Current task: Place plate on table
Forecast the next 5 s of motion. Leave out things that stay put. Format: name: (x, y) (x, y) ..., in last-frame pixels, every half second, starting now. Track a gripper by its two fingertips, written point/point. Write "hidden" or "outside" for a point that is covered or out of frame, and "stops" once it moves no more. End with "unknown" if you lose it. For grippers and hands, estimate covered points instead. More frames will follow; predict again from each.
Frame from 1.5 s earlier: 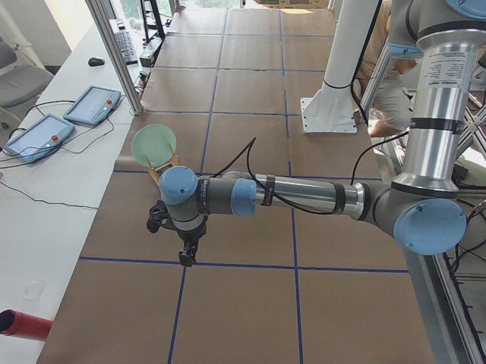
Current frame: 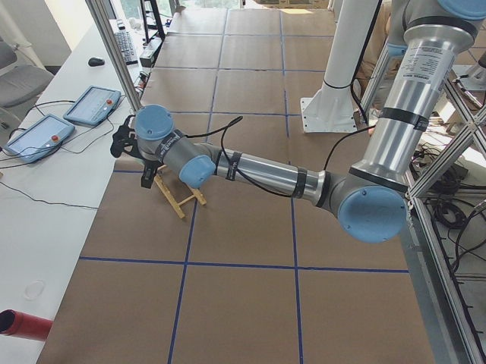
pale green plate: (154, 146) (154, 146) (154, 146) (154, 146) (154, 145) (156, 144) (154, 132) (149, 111) (169, 112) (201, 124) (226, 134)
black robot gripper: (144, 187)/(149, 188) (153, 150)/(157, 151) (150, 146)/(154, 147) (146, 144)/(150, 145) (143, 142)/(147, 144) (142, 141)/(146, 142) (140, 127)/(143, 128) (137, 104)/(140, 105) (159, 102)/(162, 103) (194, 111)/(197, 112) (222, 122)/(223, 122)

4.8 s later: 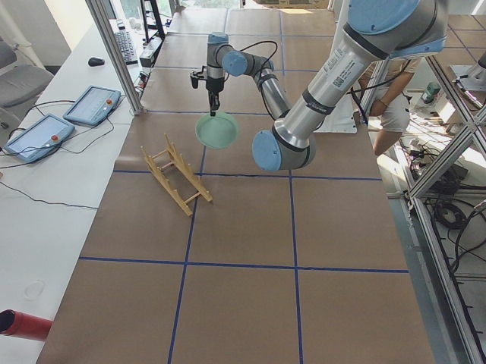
pale green plate: (217, 130) (233, 136) (239, 140) stops
black robot gripper: (212, 116)/(214, 116) (229, 126)/(231, 126) (236, 128)/(239, 128) (237, 128)/(239, 126) (219, 122)/(222, 121) (195, 142)/(200, 142) (190, 201)/(195, 202) (185, 260)/(191, 261) (180, 275)/(187, 277) (176, 270)/(183, 272) (174, 268)/(181, 271)

